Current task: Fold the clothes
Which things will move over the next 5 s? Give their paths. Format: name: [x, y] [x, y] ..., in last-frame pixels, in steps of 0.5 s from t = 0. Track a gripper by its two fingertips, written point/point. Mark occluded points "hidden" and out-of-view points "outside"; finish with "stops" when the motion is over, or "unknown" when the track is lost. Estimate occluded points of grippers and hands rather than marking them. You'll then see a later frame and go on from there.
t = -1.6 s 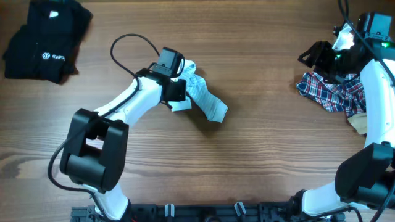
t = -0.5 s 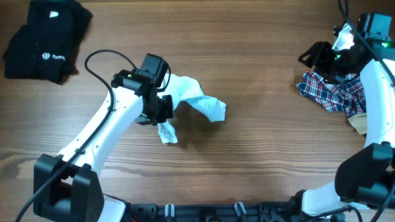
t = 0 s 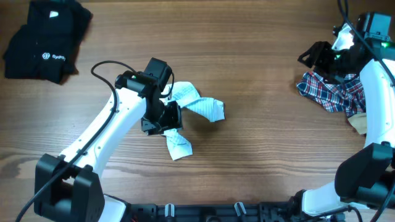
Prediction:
light blue striped pants: [177, 112] [177, 112] [177, 112] [177, 112] [177, 112] [177, 112] [178, 114] [185, 114] [214, 109] [241, 99] [241, 99]
robot's left gripper: [164, 131]/[181, 127] [156, 101]/[167, 99] [152, 91]/[155, 90] [149, 93]/[160, 89] stops
robot's right gripper: [299, 59]/[313, 68] [242, 78]/[249, 78] [220, 84]/[225, 83] [216, 99]/[228, 94] [214, 106]/[224, 100] [212, 109]/[217, 106] [217, 115]/[217, 115] [228, 114]/[229, 114] [261, 99]/[261, 99] [282, 80]/[282, 81] [278, 82]/[298, 86]

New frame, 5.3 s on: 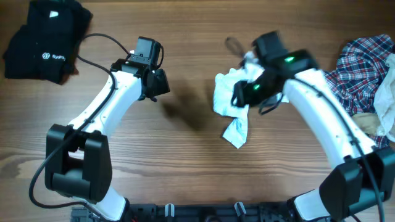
light blue striped pants: [241, 99] [241, 99] [241, 99] [242, 99] [246, 101] [250, 102] stops
robot's left gripper: [147, 91]/[163, 87] [147, 91]/[163, 86] [147, 91]/[163, 87] [147, 91]/[163, 87] [146, 92]/[163, 87] [146, 92]/[163, 87] [146, 92]/[163, 87] [170, 83]/[189, 80] [213, 87]/[228, 86] [217, 93]/[232, 92] [225, 94]/[229, 93]
robot's right gripper: [233, 105]/[248, 104] [233, 127]/[247, 128] [237, 130]/[251, 131] [242, 131]/[244, 131] [259, 120]/[259, 120] [269, 125]/[269, 125] [242, 130]/[245, 130] [234, 105]/[253, 107] [283, 72]/[300, 83] [288, 71]/[305, 81] [288, 72]/[305, 82]

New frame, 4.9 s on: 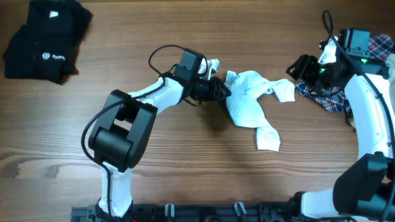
light blue striped pants: [252, 104] [252, 104] [252, 104] [250, 104] [237, 105] [222, 101] [209, 77] [209, 68] [242, 64] [227, 82] [203, 95]
robot's left gripper: [224, 94]/[230, 93] [211, 85]/[224, 83] [219, 87]/[233, 86] [228, 90]/[231, 90] [212, 89]/[212, 89] [200, 78]/[200, 77] [211, 57]/[211, 57] [212, 42]/[212, 42] [255, 36]/[255, 36] [216, 60]/[219, 60] [186, 65]/[187, 65]
robot's right gripper: [288, 71]/[305, 82] [288, 74]/[304, 84] [287, 75]/[304, 85] [287, 76]/[304, 85] [287, 76]/[304, 86] [287, 76]/[304, 86] [287, 76]/[304, 85] [287, 76]/[304, 85] [296, 78]/[312, 89] [301, 78]/[317, 90] [300, 78]/[315, 89]

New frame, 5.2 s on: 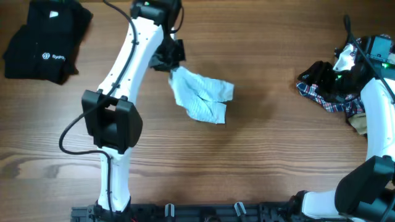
light blue striped pants: [199, 95] [185, 95] [180, 96] [180, 96] [181, 96] [183, 97] [176, 101] [173, 102] stops
robot's left gripper: [170, 71]/[174, 70] [124, 76]/[154, 69] [123, 99]/[153, 94] [136, 105]/[164, 98] [145, 105]/[162, 100] [154, 107]/[154, 107] [136, 114]/[154, 110] [133, 115]/[161, 109] [111, 94]/[141, 81] [122, 121]/[145, 105] [134, 117]/[155, 103]
robot's right gripper: [300, 78]/[315, 89] [299, 78]/[314, 89] [291, 80]/[307, 89] stops

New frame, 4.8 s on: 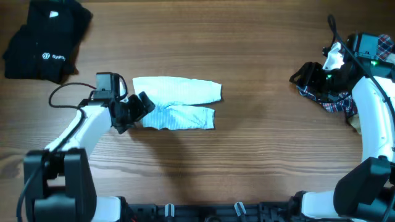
light blue striped pants: [173, 102] [173, 102] [173, 102] [173, 102] [171, 104] [168, 107] [168, 107] [168, 107] [166, 111] [164, 113] [164, 113]
robot's left gripper: [133, 121]/[153, 106] [140, 120]/[157, 108] [145, 122]/[155, 116] [139, 121]/[147, 117] [139, 123]/[145, 119] [131, 128]/[139, 124] [121, 123]/[137, 116] [131, 124]/[145, 117] [137, 127]/[140, 126] [119, 131]/[137, 123] [113, 144]/[132, 136]
robot's right gripper: [292, 80]/[307, 89] [290, 80]/[306, 90] [290, 80]/[306, 90] [290, 80]/[306, 90] [290, 80]/[305, 90] [290, 80]/[305, 90] [290, 81]/[305, 90] [290, 81]/[305, 90] [290, 81]/[305, 90] [290, 82]/[305, 91] [241, 110]/[257, 112]

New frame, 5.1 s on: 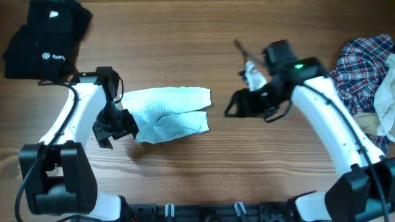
robot's left gripper: [113, 147]/[133, 138] [120, 142]/[137, 134] [125, 141]/[138, 134] [127, 140]/[140, 133] [129, 137]/[140, 131] [134, 138]/[141, 134] [134, 140]/[142, 136] [135, 140]/[142, 136] [139, 138]/[139, 138] [137, 130]/[138, 130] [136, 136]/[136, 136]
robot's right gripper: [228, 113]/[244, 114] [205, 122]/[222, 121] [202, 120]/[218, 119] [198, 122]/[214, 121] [201, 122]/[217, 121] [200, 122]/[216, 120] [196, 126]/[210, 124] [196, 126]/[210, 124] [204, 126]/[204, 126] [206, 118]/[206, 118] [203, 112]/[203, 111]

